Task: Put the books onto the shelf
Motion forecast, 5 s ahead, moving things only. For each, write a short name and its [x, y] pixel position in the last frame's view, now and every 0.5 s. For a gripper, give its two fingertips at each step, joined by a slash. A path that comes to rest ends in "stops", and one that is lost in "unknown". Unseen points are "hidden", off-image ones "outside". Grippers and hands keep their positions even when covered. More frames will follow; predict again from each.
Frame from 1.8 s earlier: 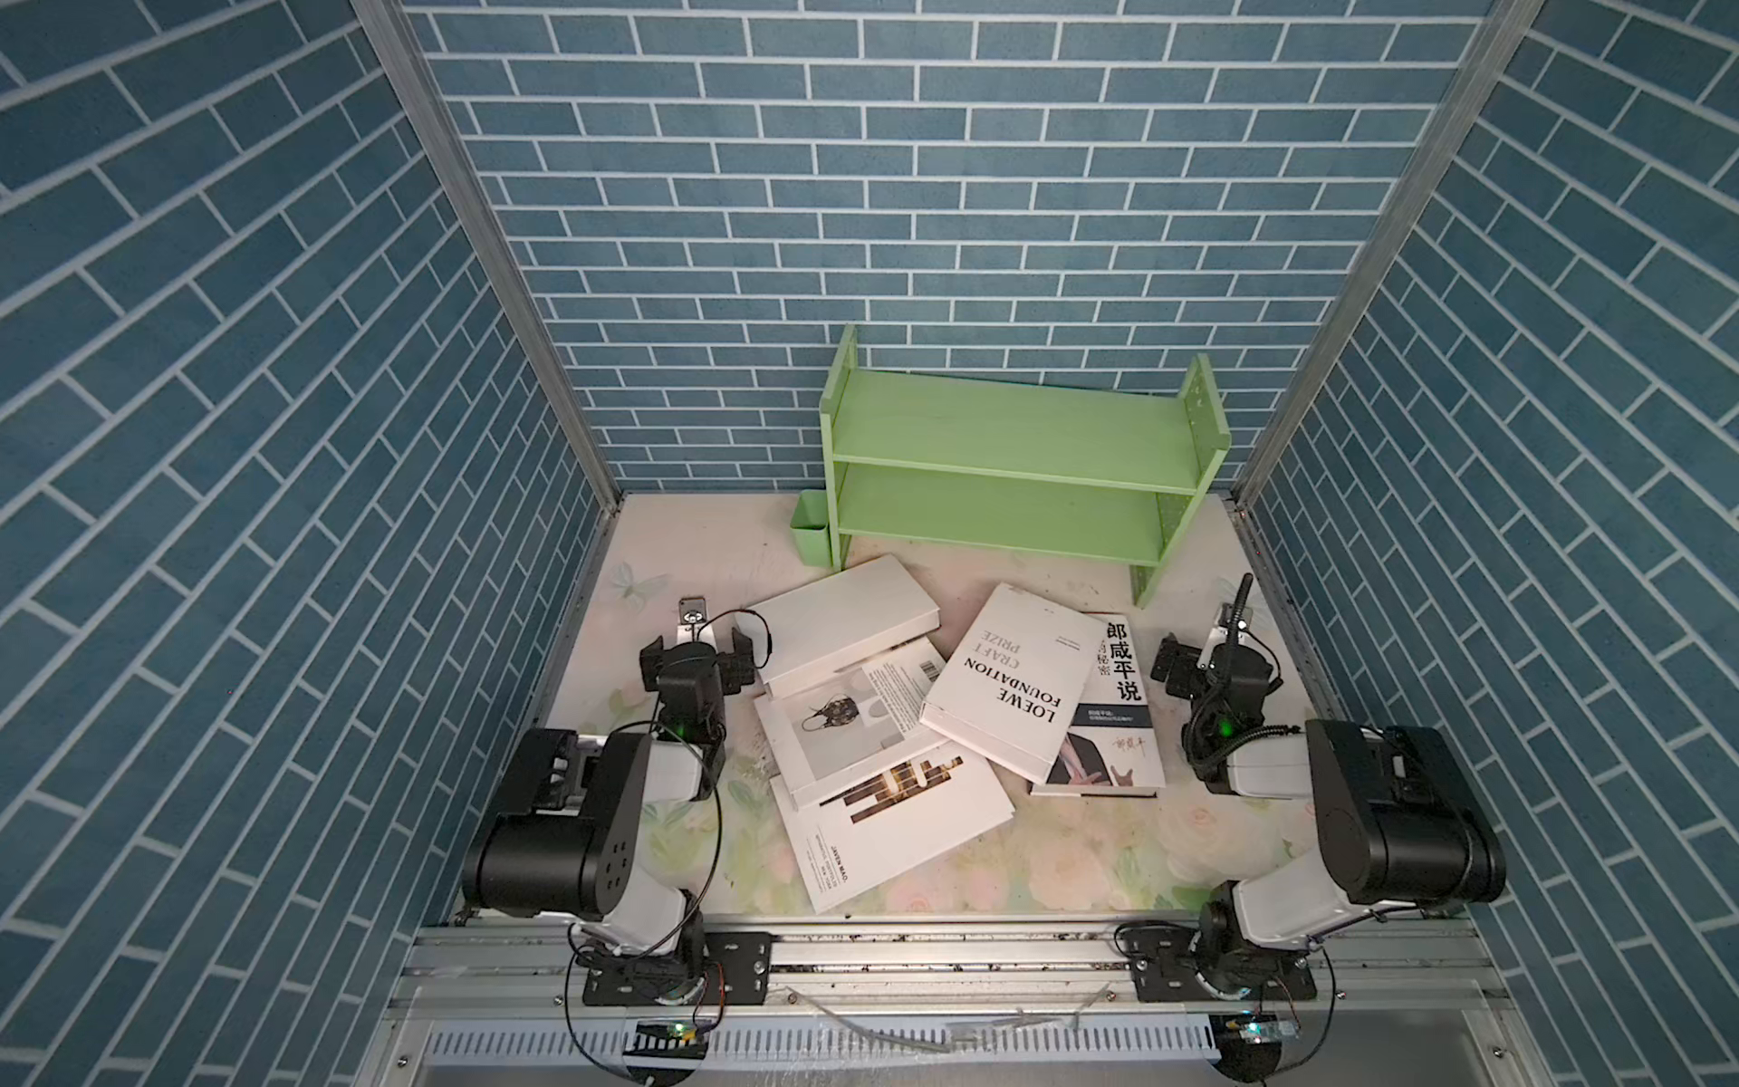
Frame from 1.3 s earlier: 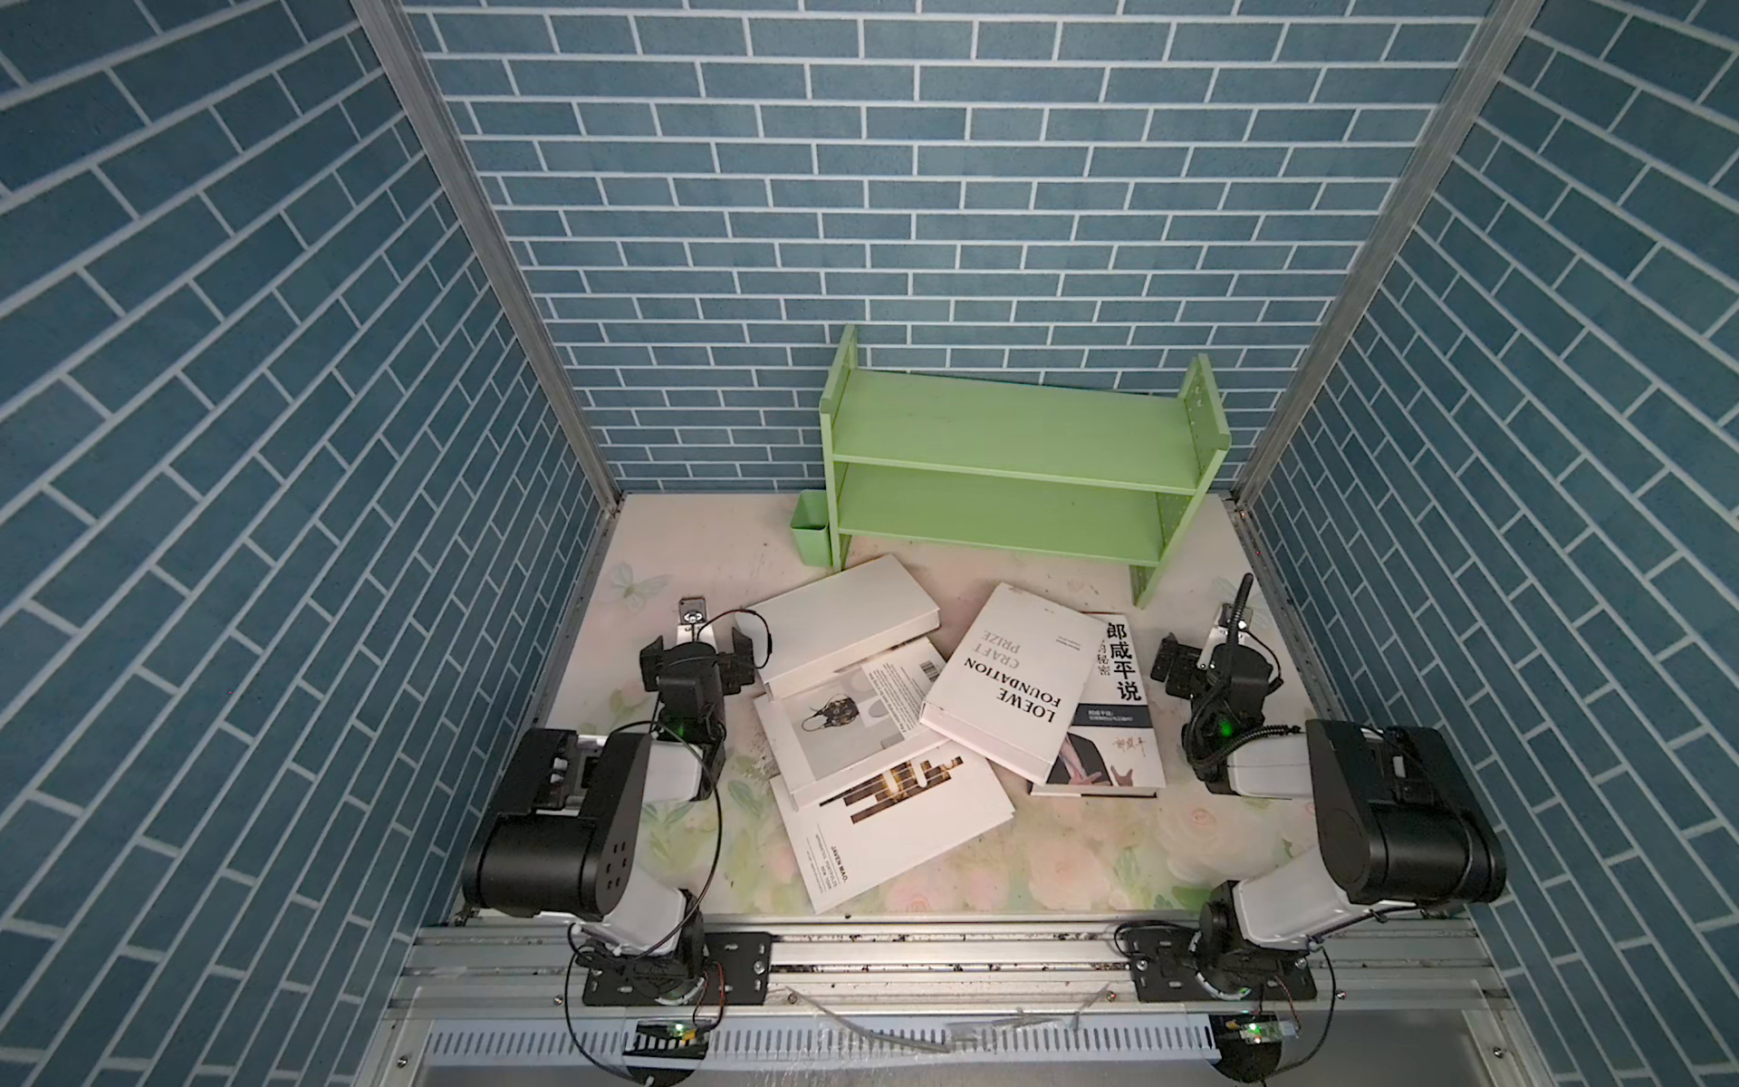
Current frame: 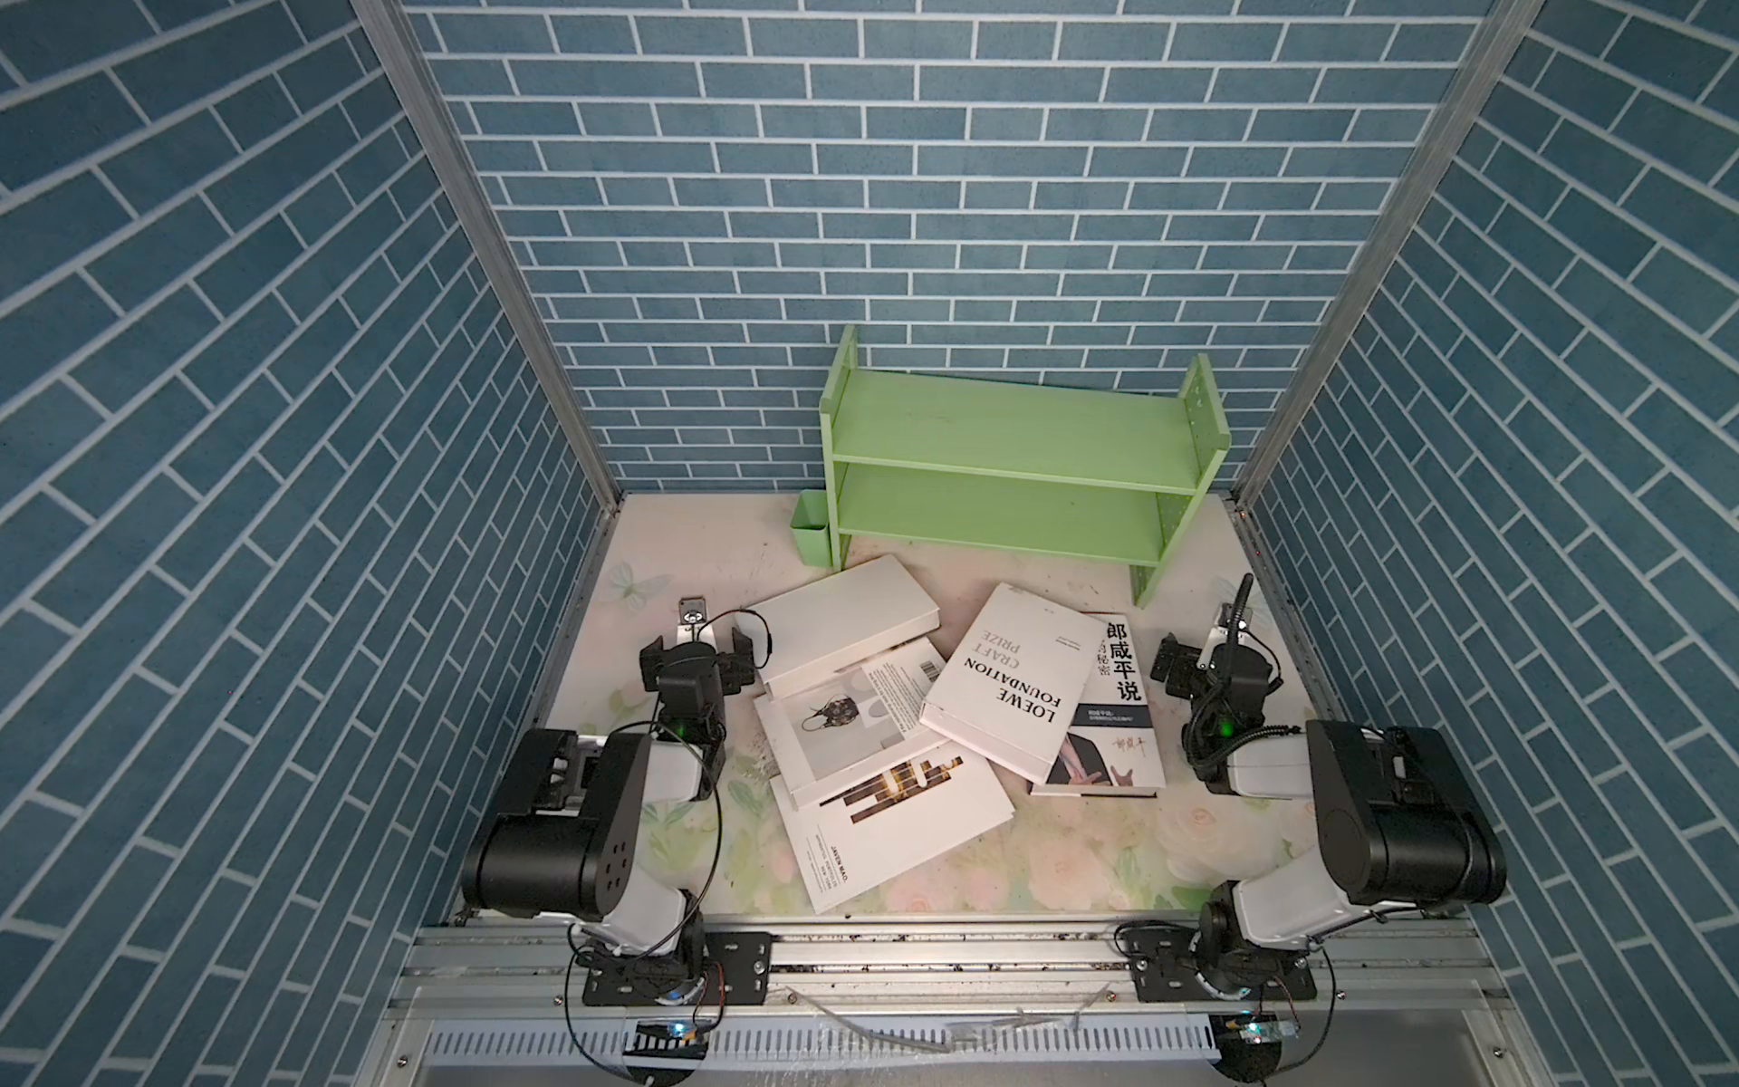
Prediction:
white LOEWE book: [1016, 682] [1016, 682] [1016, 682] [1016, 682] [1016, 682] [1018, 681] [1022, 671] [1019, 663] [1016, 660] [1027, 601] [1038, 542]
robot's left gripper: [666, 640]/[734, 633] [644, 585]/[721, 571] [807, 653]/[861, 638] [888, 659]/[943, 647] [916, 673]/[972, 665] [935, 694]/[989, 682] [966, 686]/[1010, 665] [979, 680]/[1008, 662] [974, 685]/[995, 675] [975, 673]/[993, 666] [978, 607]/[993, 599]
robot's right gripper: [1172, 638]/[1239, 655] [1196, 586]/[1264, 609] [1091, 636]/[1122, 668] [1060, 646]/[1084, 687] [1080, 670]/[1115, 720] [1055, 678]/[1088, 721] [1041, 669]/[1067, 704] [1035, 653]/[1056, 685] [1033, 656]/[1054, 688] [1052, 612]/[1080, 646] [1095, 563]/[1127, 596]

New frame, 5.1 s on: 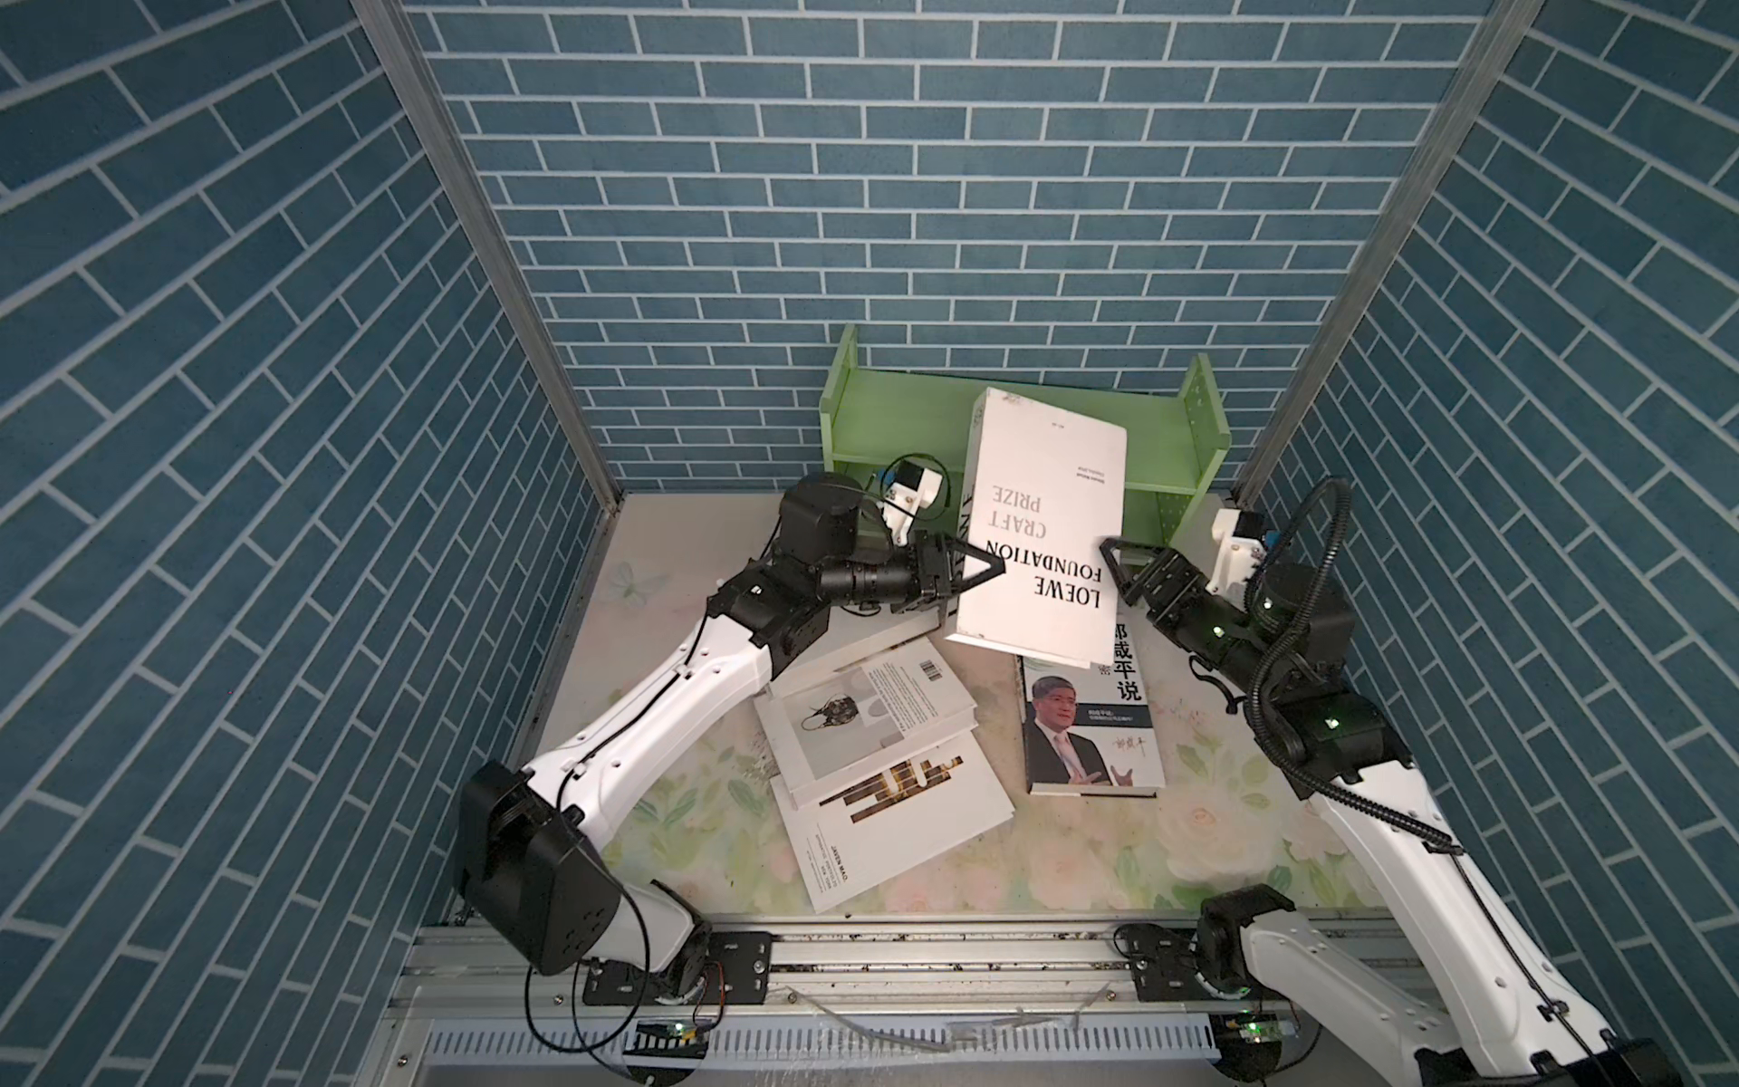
white LOEWE book: [1041, 530] [1000, 397] [937, 380] [957, 388] [965, 400] [975, 413] [992, 423] stops
robot's left gripper: [987, 575]/[1002, 567] [977, 453]/[992, 437] [948, 433]/[960, 413] [977, 434]/[987, 414] [985, 448]/[1006, 407] [1012, 464]/[1041, 414] [1043, 489]/[1081, 440] [1072, 498]/[1116, 454] [1090, 501]/[1132, 460] [1082, 481]/[1118, 442] [1059, 476]/[1096, 440]
robot's right gripper: [1107, 545]/[1141, 577] [1123, 482]/[1161, 516] [1088, 416]/[1124, 449] [1085, 427]/[1114, 462] [1103, 399]/[1125, 435] [1103, 398]/[1123, 434] [1099, 415]/[1119, 452] [1102, 418]/[1119, 454] [1105, 407]/[1119, 444] stops

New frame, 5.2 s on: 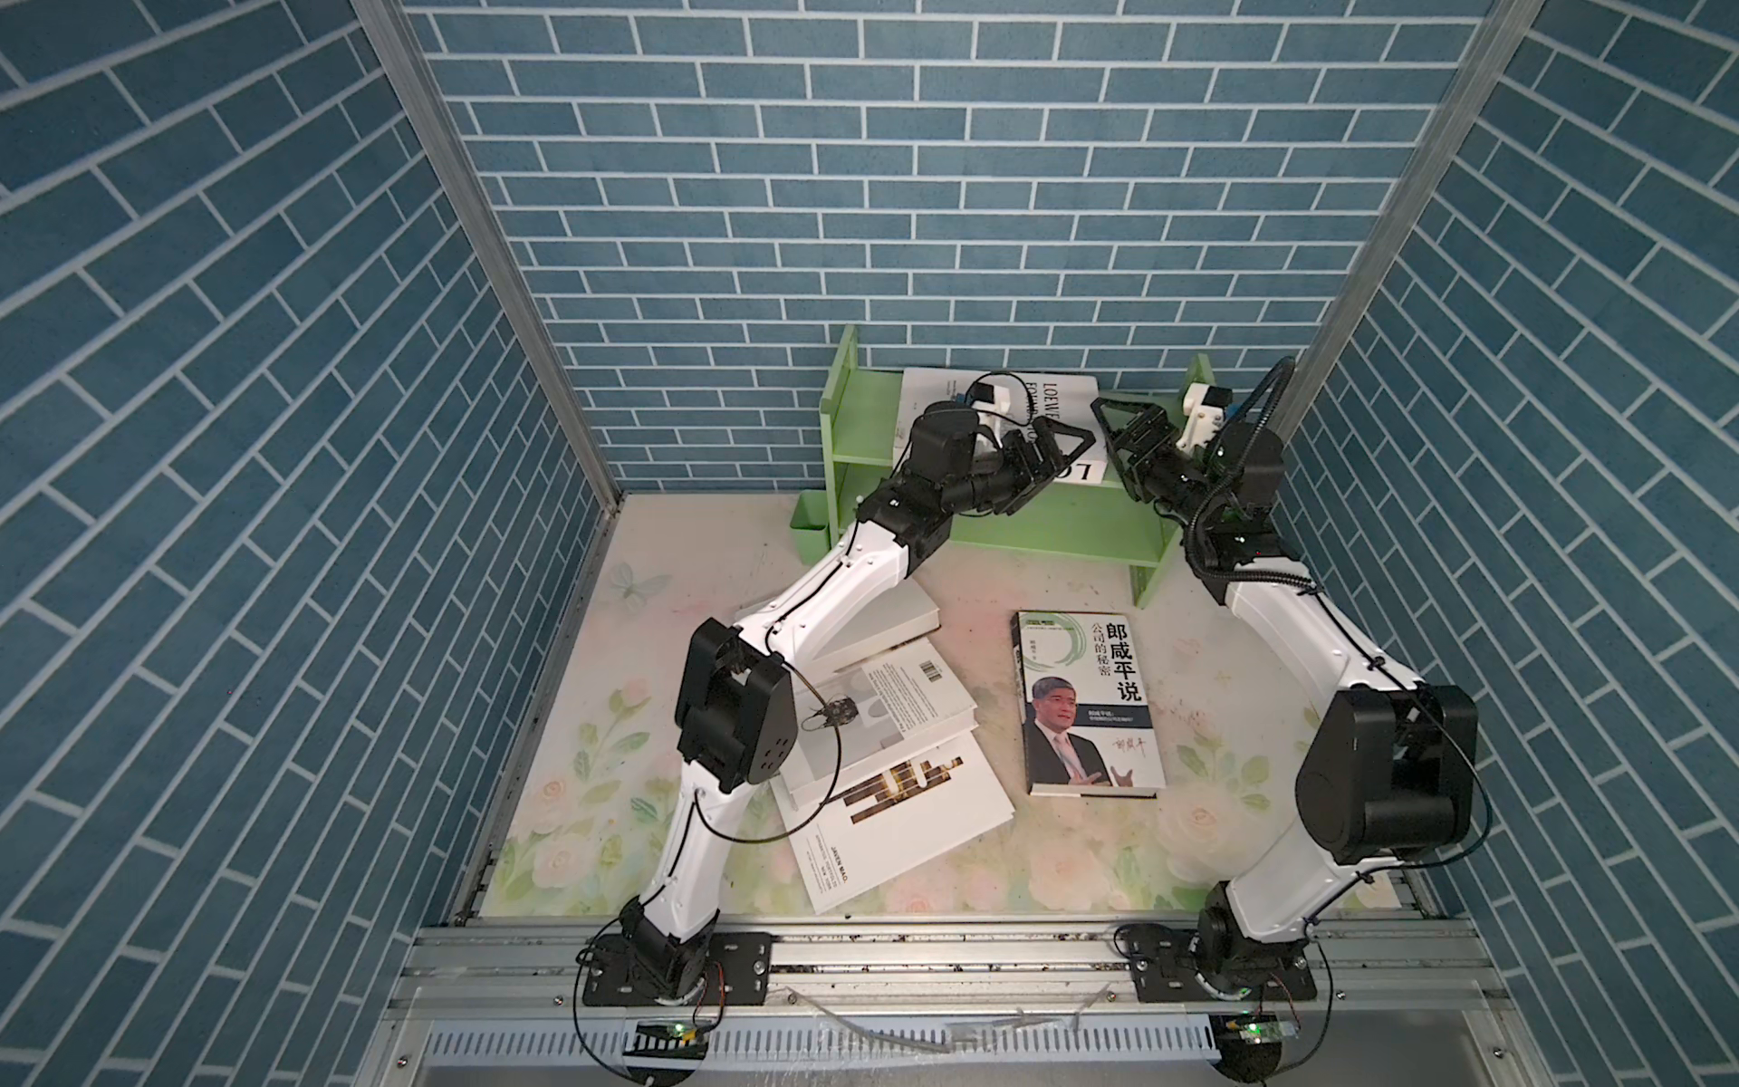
robot's left gripper: [1052, 471]/[1090, 437] [1031, 476]/[1071, 442] [999, 471]/[1037, 436] [978, 467]/[1017, 433] [974, 460]/[1013, 426] [961, 465]/[1001, 431] [957, 465]/[997, 432] [946, 472]/[988, 441] [859, 447]/[920, 428] [860, 445]/[918, 428] [873, 437]/[929, 422]
robot's right gripper: [1094, 403]/[1107, 440] [1093, 412]/[1106, 450] [1075, 417]/[1090, 454] [1077, 424]/[1096, 460] [1076, 426]/[1096, 463] [1076, 427]/[1096, 462] [1076, 427]/[1097, 462] [1075, 420]/[1101, 452] [1071, 432]/[1103, 459] [1056, 430]/[1090, 453] [1046, 437]/[1081, 456]

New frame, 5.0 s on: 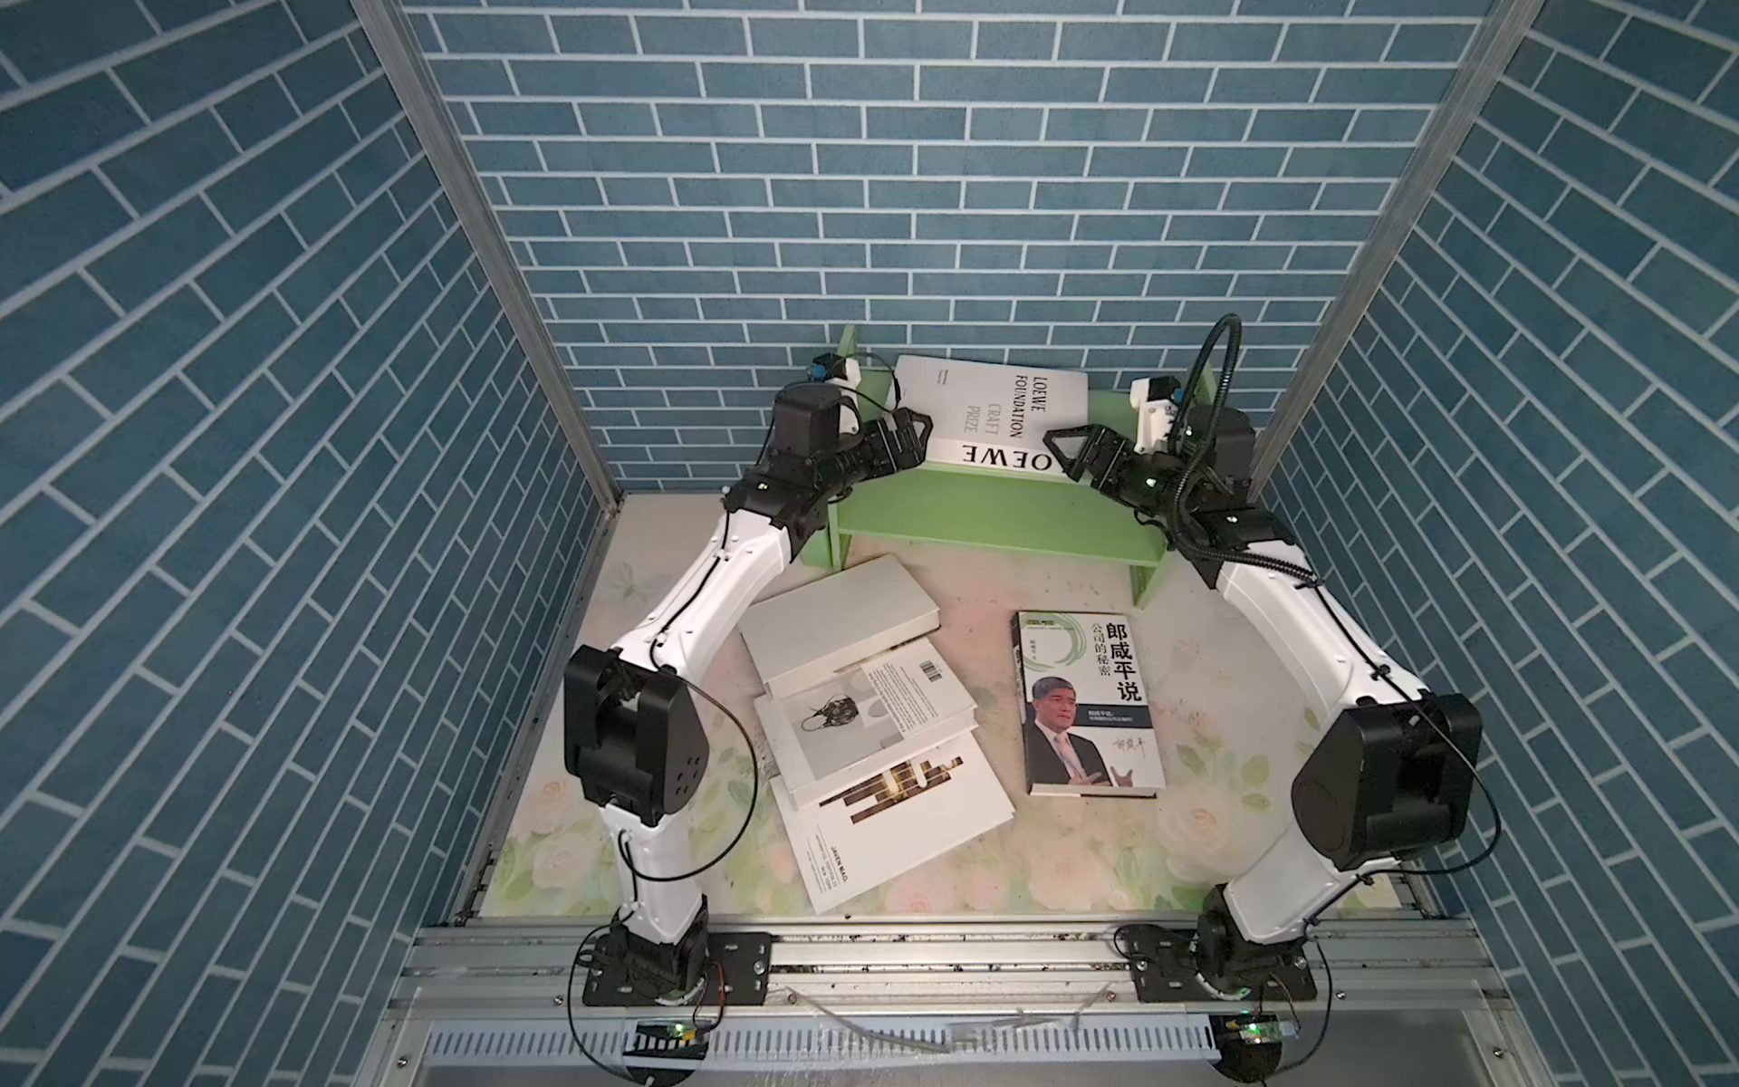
robot's left gripper: [873, 437]/[929, 422] [895, 433]/[948, 419] [894, 447]/[947, 433] [884, 421]/[941, 410] [891, 417]/[947, 409] [908, 417]/[956, 412] [888, 428]/[937, 417] [897, 434]/[943, 421] stops

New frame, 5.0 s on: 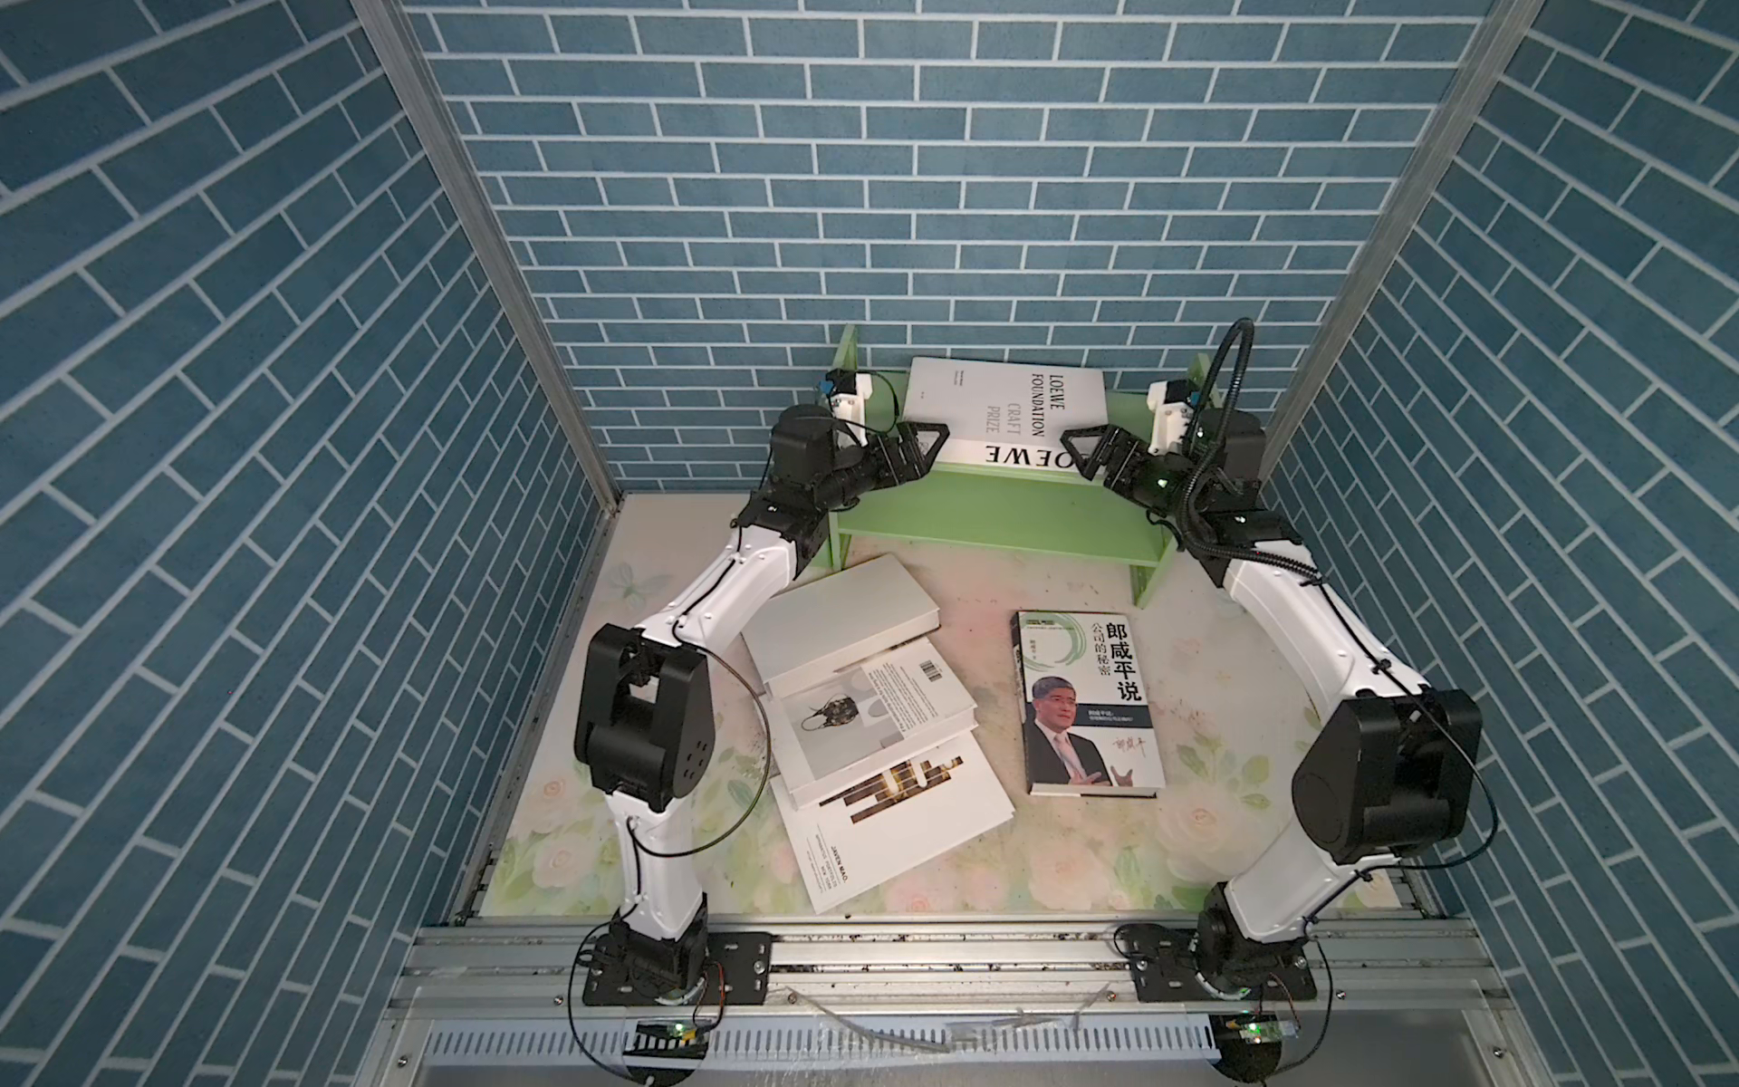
robot's left gripper: [905, 442]/[948, 431] [904, 442]/[947, 431] [904, 442]/[947, 431] [903, 440]/[946, 430] [878, 447]/[922, 438] [796, 608]/[851, 590] [732, 711]/[777, 665] [751, 701]/[781, 650] [753, 693]/[781, 645] [754, 678]/[784, 636] [777, 661]/[793, 625]
robot's right gripper: [1063, 437]/[1100, 457] [1062, 439]/[1099, 459] [1061, 441]/[1099, 461] [1064, 445]/[1106, 468] [1083, 453]/[1127, 477] [1046, 574]/[1093, 589] [978, 612]/[1022, 629] [939, 588]/[979, 607] [926, 595]/[964, 613] [921, 594]/[956, 611] [911, 597]/[944, 613]

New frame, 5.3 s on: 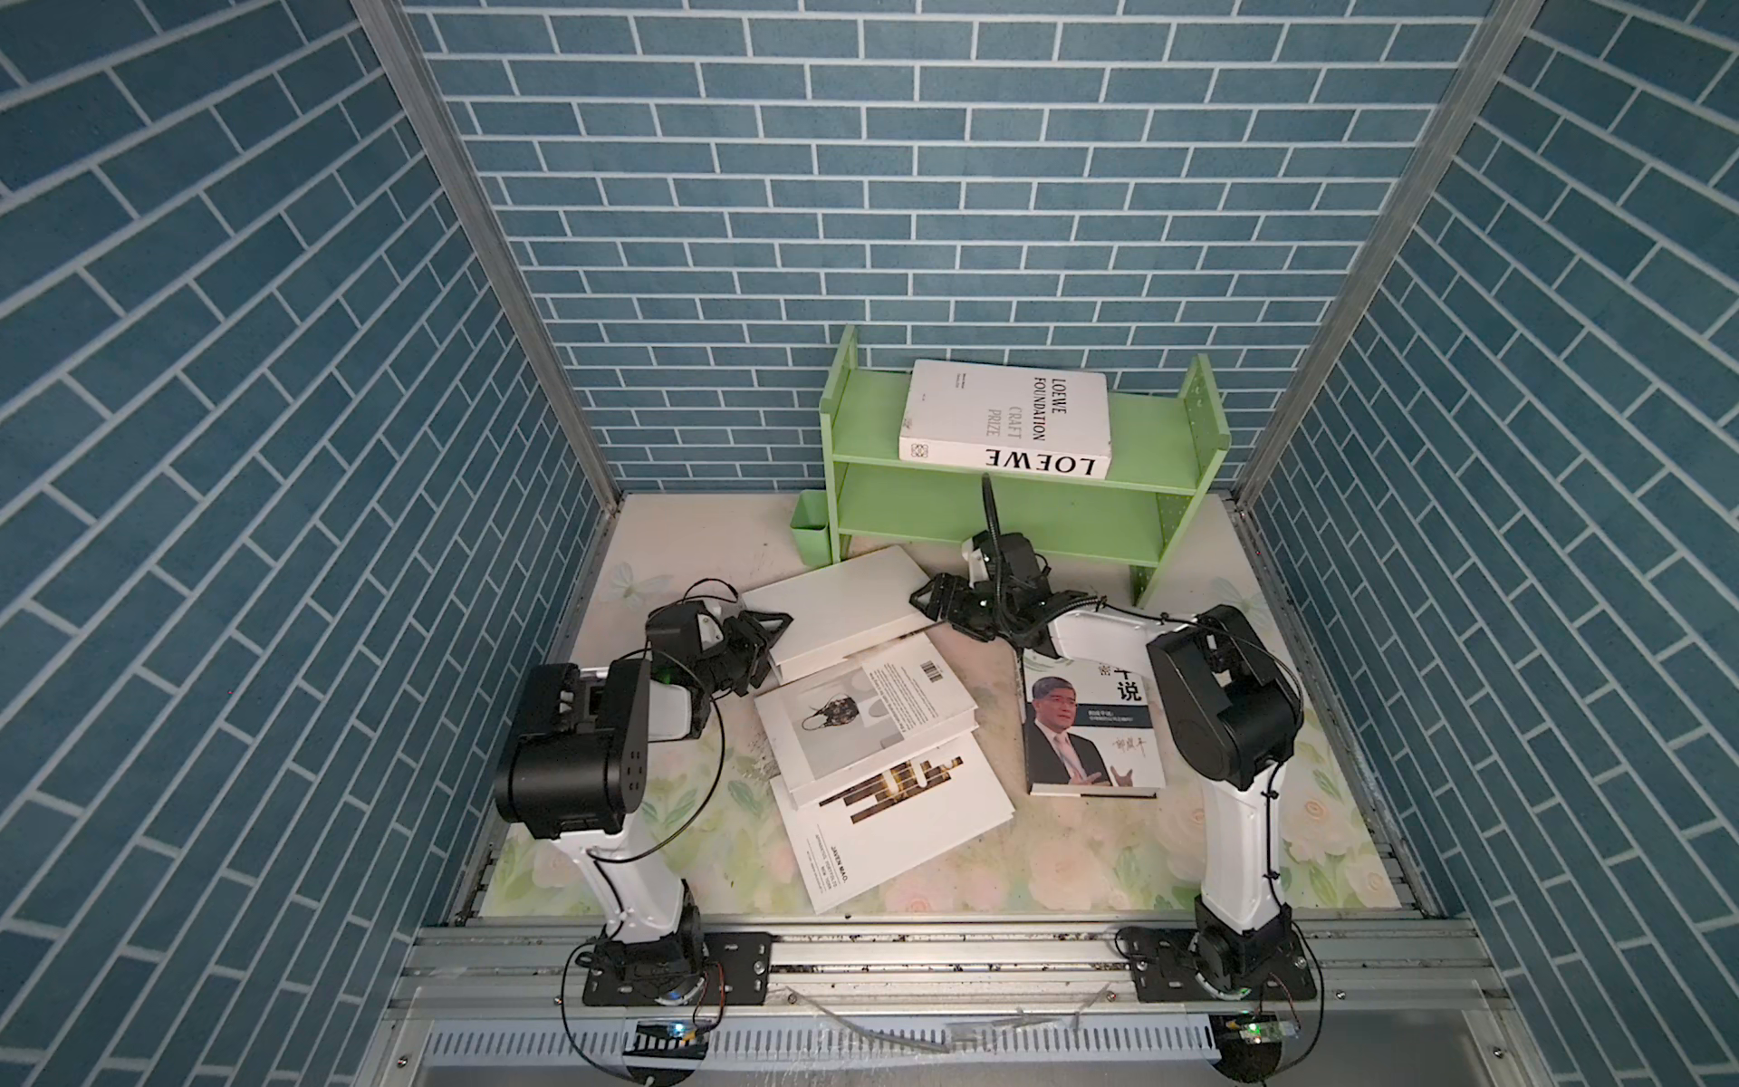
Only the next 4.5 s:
thick book with plain white back: [842, 611] [842, 601] [874, 605] [937, 622] [991, 655] [1031, 671] [1045, 678] stops
robot's left gripper: [783, 646]/[791, 619] [782, 617]/[784, 598] [776, 603]/[791, 591] [867, 613]/[889, 618] [956, 639]/[980, 661] [1033, 648]/[1053, 679] [1033, 683]/[1047, 716] [1045, 712]/[1051, 744] [1034, 705]/[1038, 734] [1044, 715]/[1048, 746]
robot's right gripper: [910, 599]/[942, 615] [910, 597]/[946, 616] [971, 550]/[1005, 576] [1030, 576]/[1061, 612] [1111, 588]/[1123, 645] [1148, 619]/[1141, 685] [1141, 636]/[1135, 702] [1124, 664]/[1119, 726] [1084, 643]/[1088, 700] [1097, 618]/[1098, 671]

